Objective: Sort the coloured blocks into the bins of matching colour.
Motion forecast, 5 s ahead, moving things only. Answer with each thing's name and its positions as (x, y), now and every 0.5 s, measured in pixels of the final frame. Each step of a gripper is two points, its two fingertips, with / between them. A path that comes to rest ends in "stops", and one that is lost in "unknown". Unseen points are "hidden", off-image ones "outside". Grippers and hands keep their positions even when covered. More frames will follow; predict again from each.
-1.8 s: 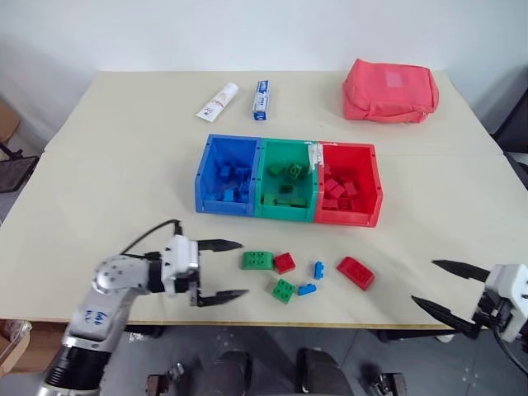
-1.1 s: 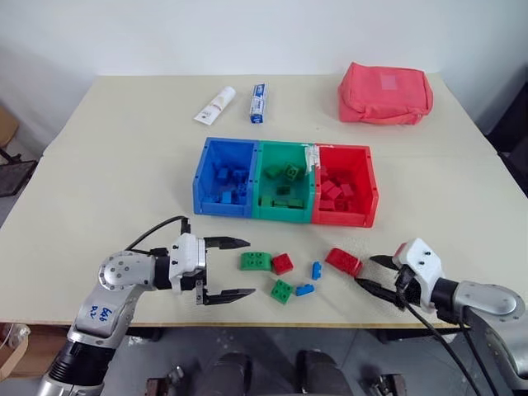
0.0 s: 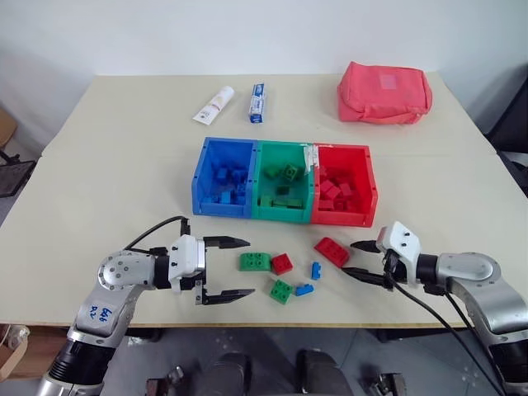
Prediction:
long red block: (332, 252) (330, 253) (329, 249) (331, 221) (334, 189) (344, 195) (345, 199) stops
small blue block: (316, 270) (315, 270) (314, 270) (315, 270) (316, 271) (315, 270) (312, 270) (309, 254) (301, 229) (278, 210) (254, 200)
small blue block: (304, 290) (304, 290) (303, 290) (303, 290) (304, 290) (303, 290) (301, 290) (299, 284) (295, 276) stops
left gripper: (251, 243)/(255, 290) (250, 243)/(255, 289) (250, 240)/(255, 286) (241, 224)/(251, 267) (229, 204)/(247, 243) (229, 211)/(244, 251) (236, 231)/(244, 274) (223, 232)/(235, 272) (201, 220)/(224, 254) (192, 221)/(216, 253) (202, 229)/(221, 265)
right gripper: (350, 245)/(341, 269) (344, 246)/(333, 267) (341, 245)/(326, 263) (347, 215)/(329, 231) (354, 180)/(335, 192) (349, 197)/(332, 221) (337, 241)/(332, 276) (312, 241)/(308, 272) (298, 220)/(293, 240) (292, 209)/(287, 231) (304, 212)/(299, 242)

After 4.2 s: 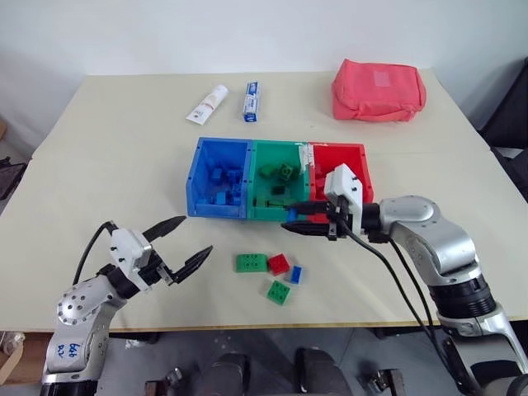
small blue block: (292, 215) (269, 206) (245, 196) (230, 191) (230, 191) (231, 191) hidden hidden hidden (229, 191) (230, 191)
small blue block: (295, 275) (295, 275) (294, 275) (292, 274) (293, 273) (295, 273) (264, 234) (225, 185) (212, 197) stops
left gripper: (186, 216)/(213, 246) (196, 224)/(218, 258) (205, 233)/(224, 269) (229, 243)/(238, 285) (233, 247)/(239, 291) (237, 252)/(241, 296) (212, 241)/(225, 279) (182, 229)/(206, 260) (196, 228)/(217, 263) (231, 239)/(239, 282) (234, 244)/(234, 288)
right gripper: (285, 207)/(280, 225) (297, 210)/(292, 236) (309, 213)/(303, 246) (324, 235)/(320, 270) (305, 249)/(302, 276) (286, 263)/(284, 282) (258, 224)/(252, 243) (222, 175)/(213, 193) (260, 181)/(248, 209) (332, 215)/(323, 253) (330, 255)/(326, 299)

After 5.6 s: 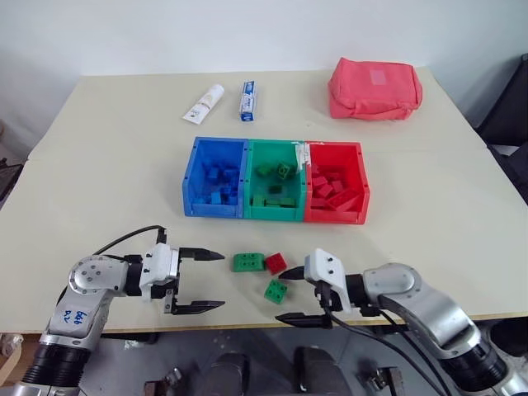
long red block: (342, 199) (343, 199) (343, 199) (343, 199) (343, 199) (345, 199) (348, 199) (352, 200) (354, 200) (347, 199) (348, 199)
small blue block: (216, 198) (216, 198) (216, 198) (217, 198) (216, 198) (218, 197) (220, 195) (224, 195) (227, 195) hidden (220, 196)
square green block: (276, 291) (281, 290) (280, 255) (273, 198) (267, 177) (269, 177) (272, 177) (275, 177) hidden (269, 177) (271, 177)
square red block: (276, 263) (274, 259) (275, 258) (275, 258) (274, 258) (276, 257) (278, 256) (297, 233) (354, 169) (346, 175) (346, 178)
long green block: (248, 262) (249, 262) (249, 262) (249, 262) (249, 262) (250, 262) (252, 261) (256, 257) stops
left gripper: (225, 257)/(225, 303) (223, 258)/(225, 304) (215, 245)/(223, 288) (202, 226)/(218, 264) (199, 223)/(213, 260) (239, 233)/(246, 271) (276, 240)/(287, 266) (294, 225)/(305, 242) (344, 164)/(355, 184) (284, 186)/(292, 219) (212, 211)/(216, 252)
right gripper: (278, 276)/(275, 318) (274, 276)/(270, 304) (281, 244)/(273, 268) (287, 185)/(273, 214) (322, 205)/(314, 243) (355, 249)/(347, 290) (347, 260)/(333, 302) (364, 252)/(343, 288) (399, 225)/(361, 249) (363, 225)/(335, 258) (328, 229)/(313, 270)

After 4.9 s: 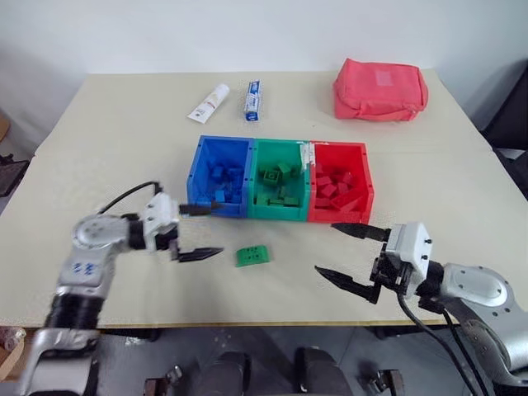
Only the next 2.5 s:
long green block: (252, 256) (254, 256) (252, 256) (271, 214) (291, 161) (291, 179)
left gripper: (220, 207)/(224, 249) (200, 227)/(207, 265) (252, 241)/(257, 272) (267, 206)/(274, 225) (264, 157)/(276, 178) (215, 179)/(225, 212)
right gripper: (331, 225)/(314, 266) (322, 243)/(312, 285) (343, 257)/(331, 297) (365, 241)/(340, 274) (383, 219)/(349, 245) (368, 229)/(345, 262)

